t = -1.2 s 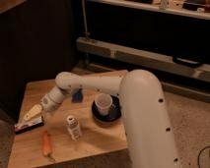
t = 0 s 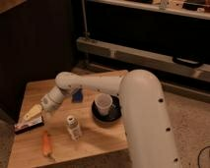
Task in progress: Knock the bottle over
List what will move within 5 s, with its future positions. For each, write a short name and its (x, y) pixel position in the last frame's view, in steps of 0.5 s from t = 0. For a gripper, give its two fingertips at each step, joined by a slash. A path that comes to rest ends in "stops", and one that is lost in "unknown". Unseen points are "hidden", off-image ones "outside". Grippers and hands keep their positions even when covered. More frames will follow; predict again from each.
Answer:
robot's right gripper: (22, 122)/(43, 118) (22, 122)/(43, 118) (22, 122)/(43, 118) (39, 113)/(50, 111) (67, 98)/(68, 98) (85, 104)/(86, 104) (83, 120)/(84, 120) (79, 121)/(80, 121) (79, 120)/(80, 120) (77, 118)/(78, 118) (66, 116)/(67, 115)

